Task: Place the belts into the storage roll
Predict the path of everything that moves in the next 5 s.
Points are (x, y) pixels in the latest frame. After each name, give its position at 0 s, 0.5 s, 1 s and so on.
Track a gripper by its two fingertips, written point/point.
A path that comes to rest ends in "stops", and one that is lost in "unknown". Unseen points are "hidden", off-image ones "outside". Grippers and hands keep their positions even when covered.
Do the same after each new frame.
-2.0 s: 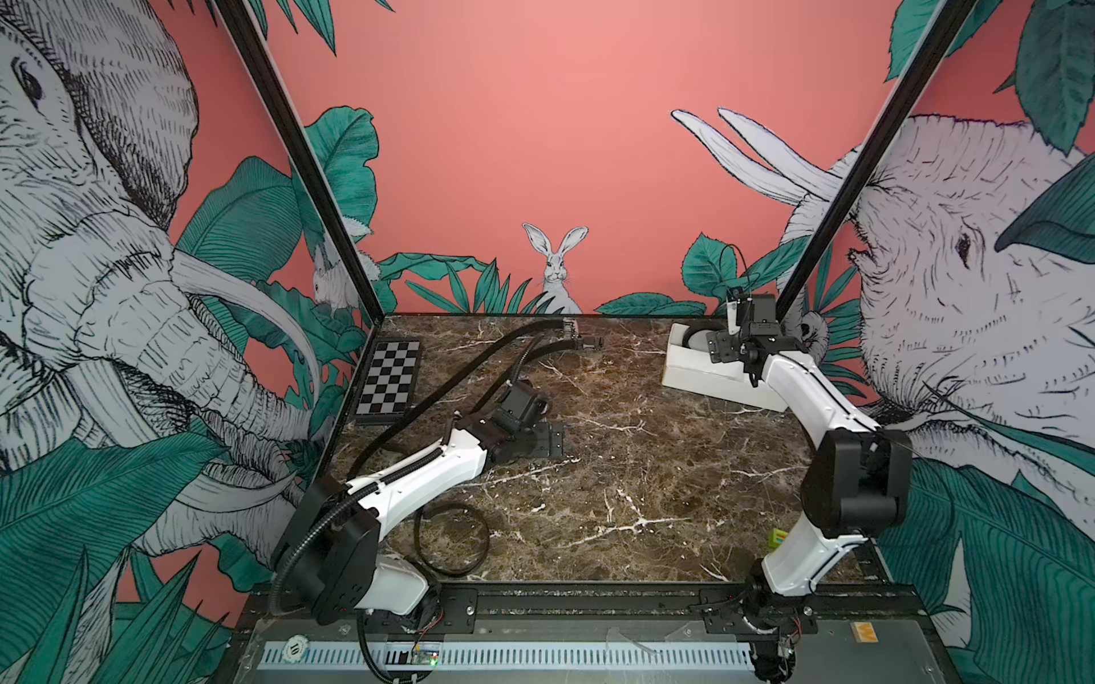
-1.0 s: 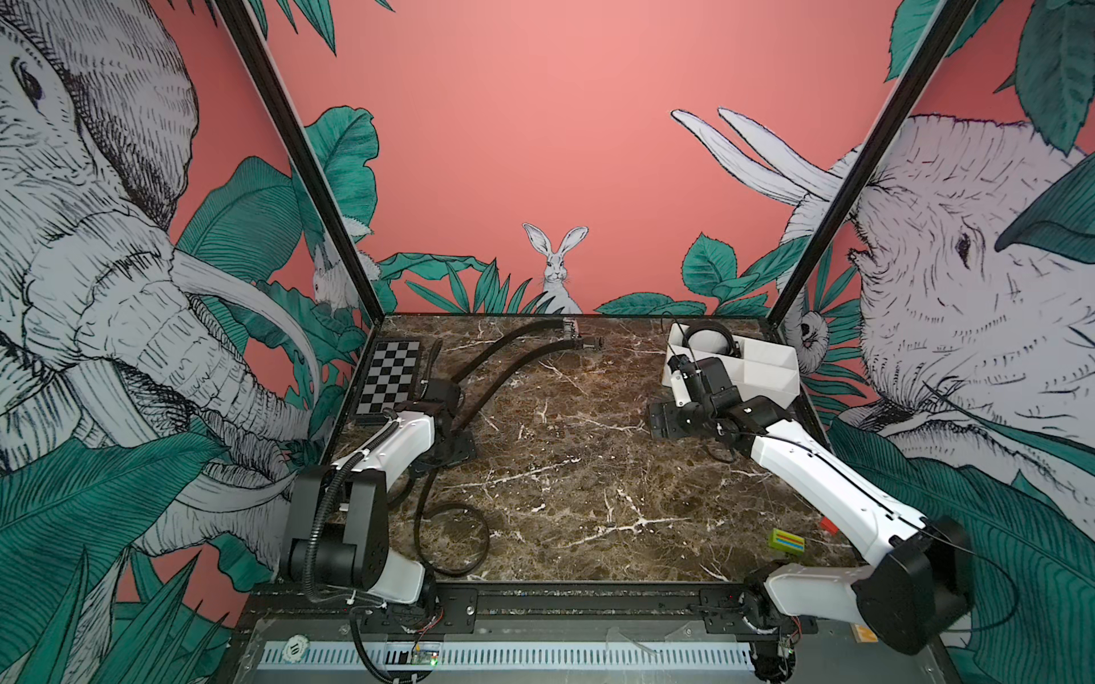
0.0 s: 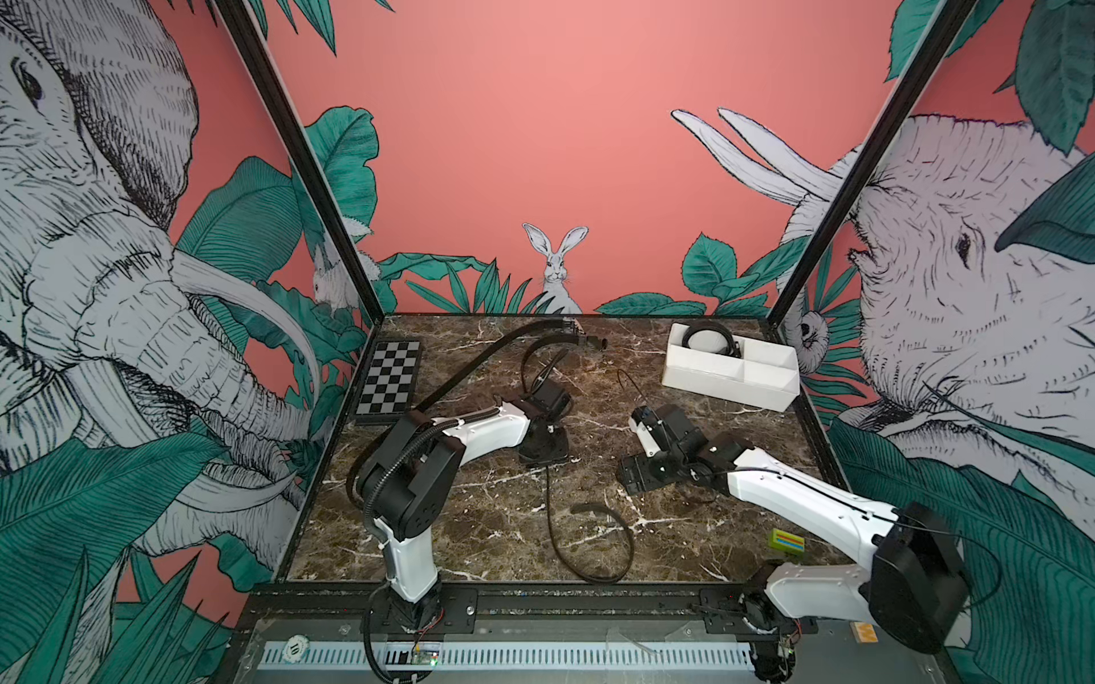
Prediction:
left gripper: (554, 457)/(547, 462) (548, 441)/(541, 446) (542, 425)/(535, 431) (549, 418)/(545, 432) (548, 439)/(545, 455) (541, 478)/(536, 489) (534, 516)/(527, 523) (518, 485)/(512, 490) (517, 454)/(510, 459) (508, 440)/(501, 445) (505, 434)/(498, 439)
right gripper: (618, 470)/(628, 492) (607, 483)/(619, 503) (596, 497)/(609, 514) (589, 474)/(603, 492) (572, 450)/(585, 467) (548, 431)/(558, 444) (524, 412)/(532, 421) (584, 421)/(591, 426) (614, 444)/(621, 453) (610, 418)/(619, 436) (621, 434)/(630, 447)

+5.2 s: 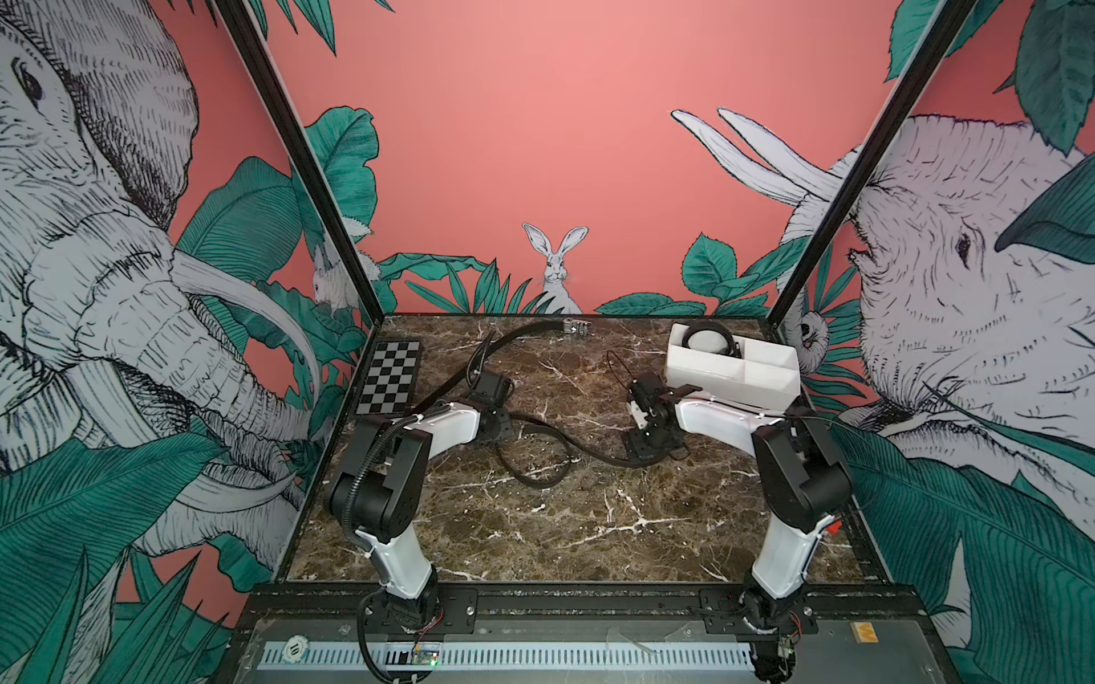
black leather belt: (571, 450) (585, 469) (599, 470) (599, 467) (599, 467) (589, 438) (595, 433) (595, 433) (592, 436) (577, 439) (557, 436)
left gripper: (505, 434)/(498, 439) (506, 433)/(500, 438) (505, 422)/(498, 427) (508, 417)/(501, 422) (508, 417)/(501, 422) (510, 416)/(503, 421) (532, 422)/(525, 431) (580, 457)/(571, 465) (578, 427)/(571, 433) (567, 395)/(560, 400) (569, 390)/(562, 395)
right gripper: (630, 451)/(638, 458) (624, 484)/(633, 492) (630, 460)/(643, 477) (623, 491)/(638, 508) (631, 492)/(642, 498) (631, 450)/(640, 453) (630, 438)/(638, 441) (630, 438)/(638, 441) (627, 450)/(636, 455) (593, 465)/(604, 473) (546, 463)/(557, 474)

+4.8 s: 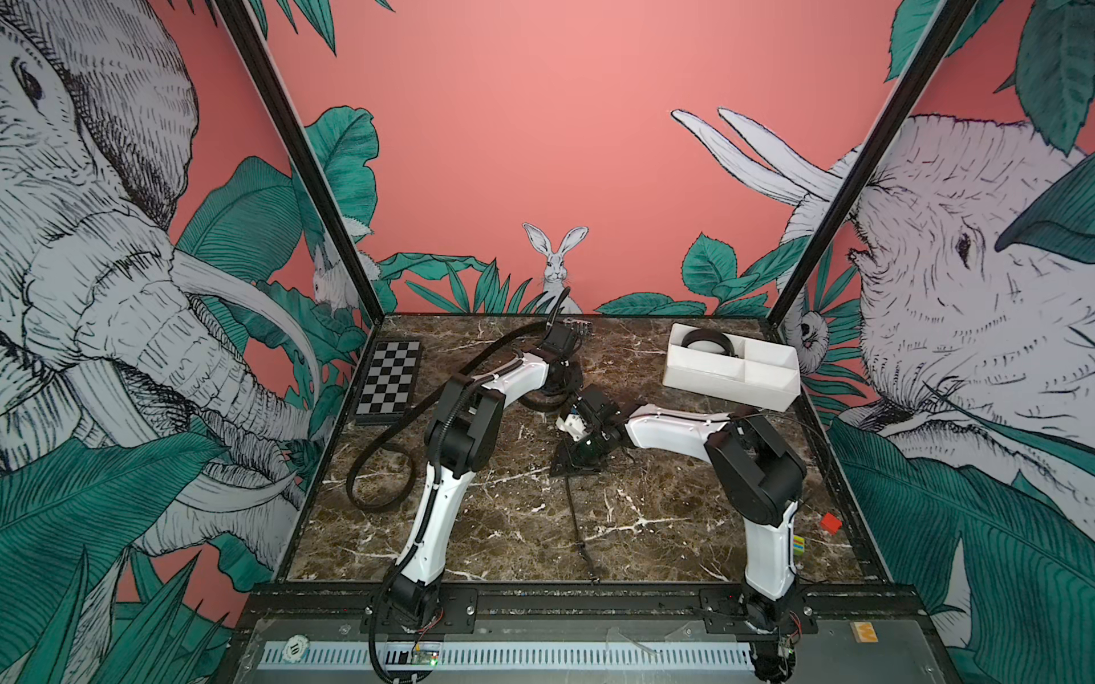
black leather belt: (561, 436) (551, 435) (553, 431) (556, 429) (556, 429) (562, 433) (570, 436) (578, 440) (587, 443) stops
left gripper: (570, 388)/(563, 393) (569, 392)/(562, 397) (568, 398)/(561, 404) (572, 397)/(567, 414) (589, 458)/(582, 481) (552, 457)/(545, 467) (541, 449)/(534, 457) (548, 437)/(540, 450) (555, 425)/(545, 442) (561, 427)/(556, 450) (547, 438)/(541, 443)
right gripper: (554, 463)/(565, 474) (534, 463)/(545, 475) (567, 441)/(579, 459) (591, 396)/(599, 417) (580, 374)/(589, 388) (607, 414)/(615, 420) (620, 435)/(628, 438) (623, 445)/(632, 448) (627, 454)/(635, 458) stops

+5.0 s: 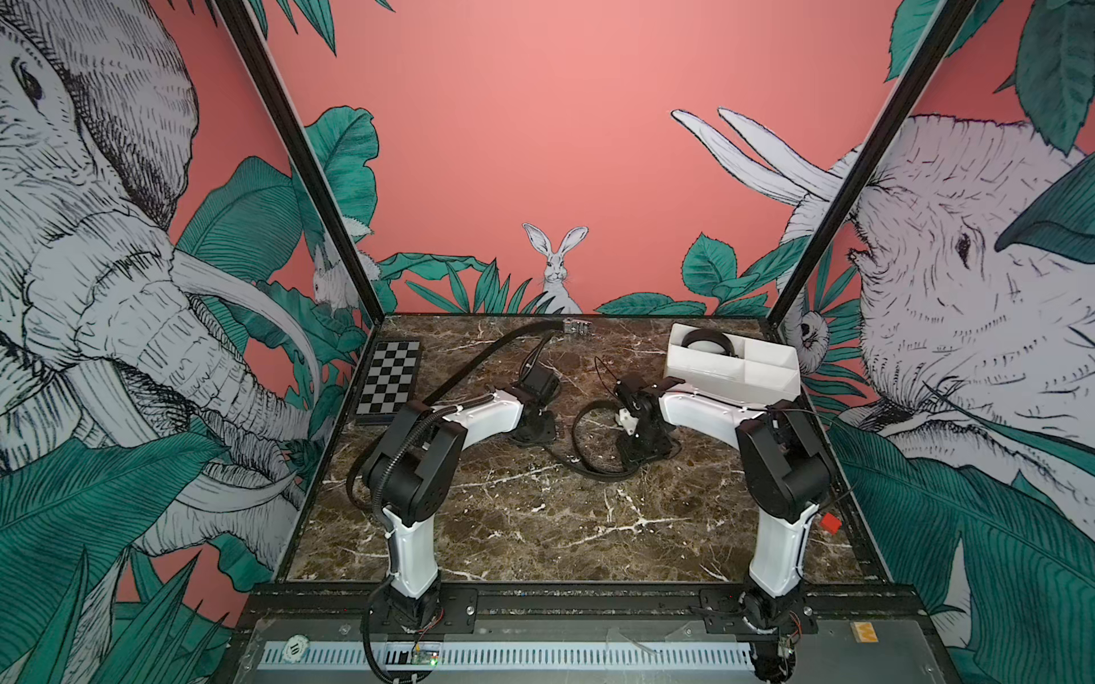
black leather belt: (590, 445) (585, 451) (584, 450) (571, 461) (570, 462) (568, 465) (566, 467) (566, 467) (565, 468) (569, 456) (572, 446)
left gripper: (547, 438)/(541, 443) (509, 425)/(502, 430) (524, 394)/(517, 399) (567, 392)/(560, 403) (546, 414)/(542, 436) (551, 464)/(545, 473) (550, 477)/(543, 482) (549, 477)/(542, 482) (549, 477)/(542, 482) (551, 454)/(544, 459) (548, 445)/(541, 450)
right gripper: (628, 458)/(637, 462) (638, 457)/(646, 460) (624, 468)/(632, 473) (602, 481)/(611, 485) (599, 482)/(607, 486) (595, 484)/(603, 487) (597, 441)/(605, 459) (573, 408)/(583, 421) (563, 404)/(572, 410) (593, 418)/(600, 423) (622, 425)/(629, 430)

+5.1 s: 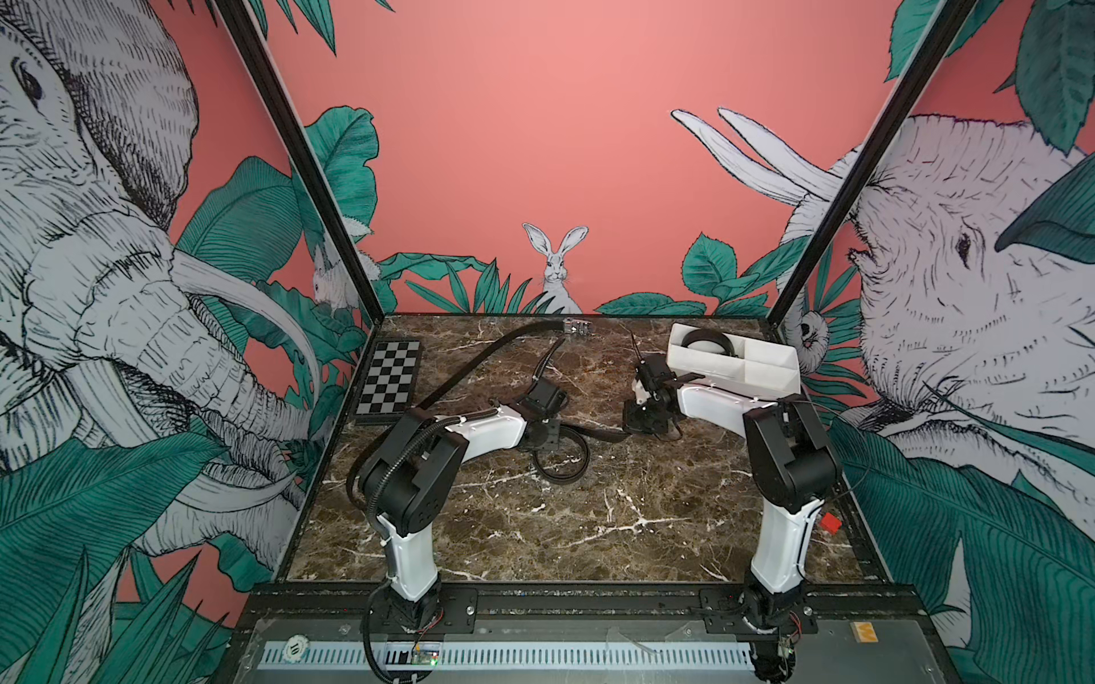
left gripper: (547, 445)/(541, 450) (543, 440)/(537, 446) (540, 437)/(533, 442) (536, 434)/(529, 439) (536, 434)/(529, 439) (536, 431)/(529, 436) (536, 423)/(529, 428) (538, 420)/(532, 425) stops
right gripper: (628, 426)/(635, 431) (633, 432)/(640, 437) (631, 428)/(639, 437) (608, 400)/(620, 421) (578, 401)/(591, 416) (581, 408)/(590, 415) (596, 418)/(604, 425) (607, 425)/(615, 430) (605, 449)/(614, 455) (588, 458)/(597, 464) (556, 428)/(568, 441)

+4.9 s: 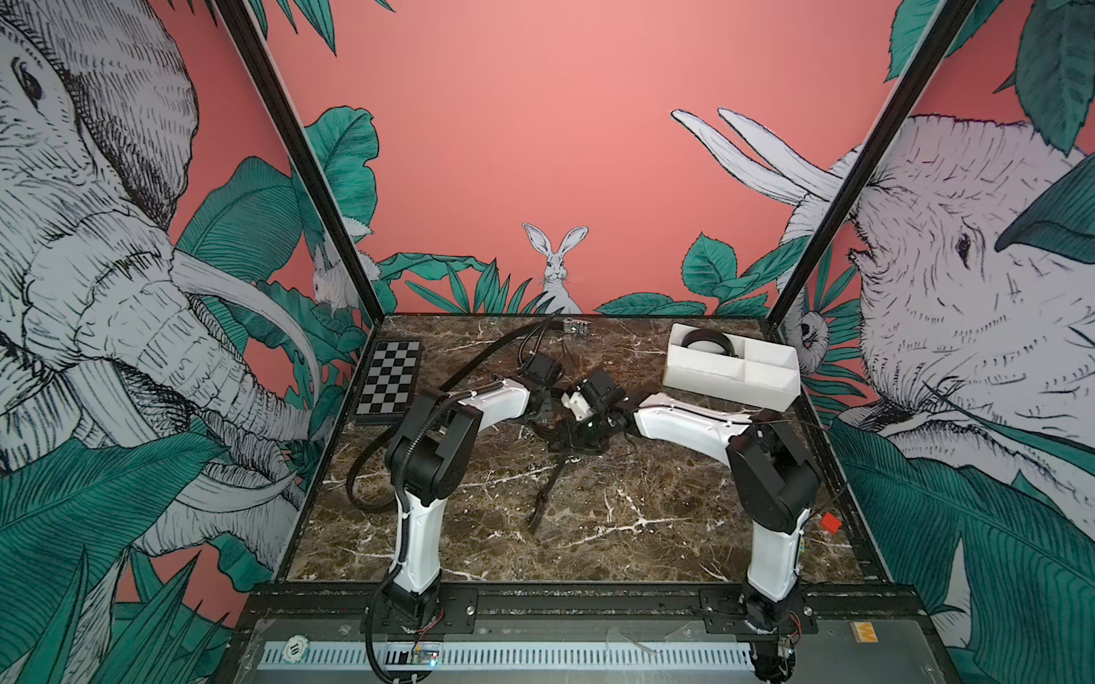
black leather belt: (554, 436) (554, 434) (554, 434) (573, 445) (585, 446) (592, 443) (590, 436) stops
left gripper: (542, 412)/(536, 417) (542, 412)/(536, 417) (542, 412)/(536, 417) (565, 419)/(561, 438) (579, 438)/(572, 459) (598, 469)/(586, 490) (594, 498)/(575, 515) (566, 460)/(554, 475) (566, 465)/(556, 486) (581, 461)/(575, 481) (594, 441)/(590, 460)
right gripper: (553, 441)/(565, 453) (571, 376)/(580, 393) (573, 416)/(582, 422) (590, 421)/(599, 426) (596, 418)/(604, 424) (600, 417)/(609, 422) (602, 417)/(611, 422) (607, 419)/(616, 424) stops

